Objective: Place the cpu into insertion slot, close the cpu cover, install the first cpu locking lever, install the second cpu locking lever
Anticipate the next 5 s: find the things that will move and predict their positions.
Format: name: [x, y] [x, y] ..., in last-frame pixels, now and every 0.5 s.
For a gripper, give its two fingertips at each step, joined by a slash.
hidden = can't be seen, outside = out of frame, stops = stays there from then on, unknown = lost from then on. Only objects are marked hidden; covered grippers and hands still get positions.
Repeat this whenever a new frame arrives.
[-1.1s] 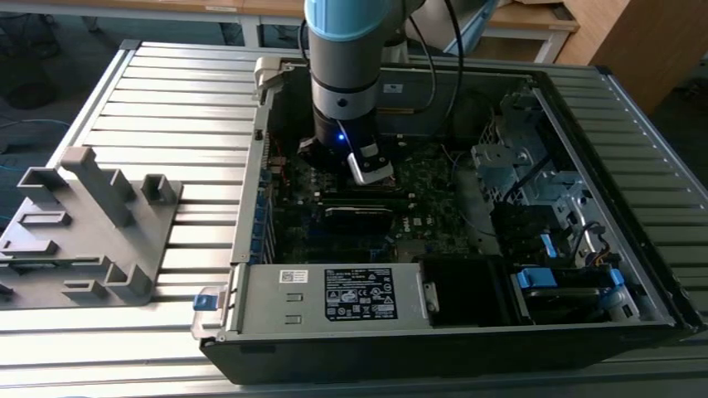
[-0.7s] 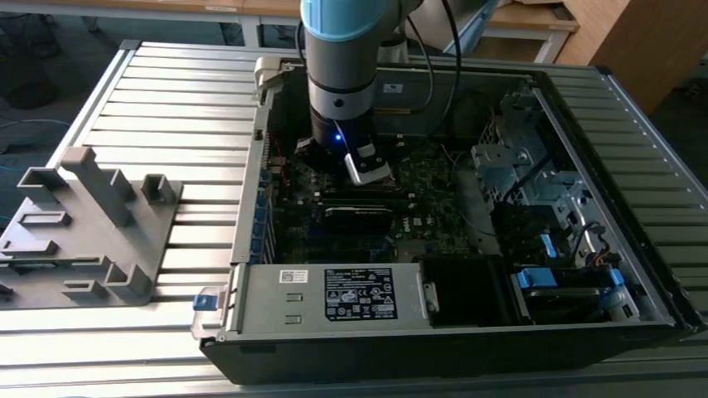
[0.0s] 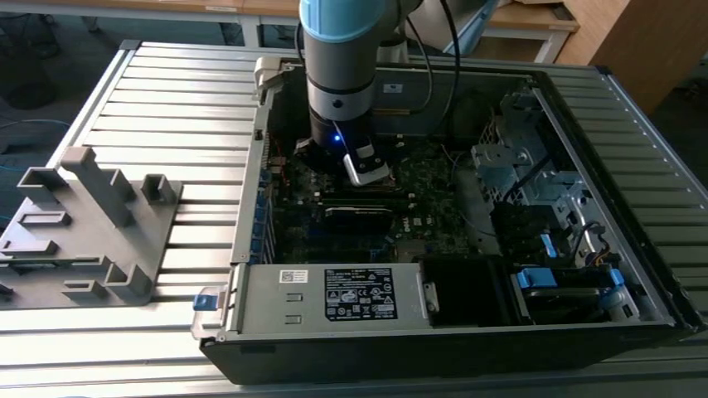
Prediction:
gripper: [345, 187]/[344, 187] [345, 186]/[344, 185] [345, 181]/[344, 181] [345, 175]/[345, 175] [346, 173]/[345, 173] [354, 173]/[354, 173] [365, 173]/[365, 173] [376, 173]/[376, 173] [377, 169]/[376, 169] stops

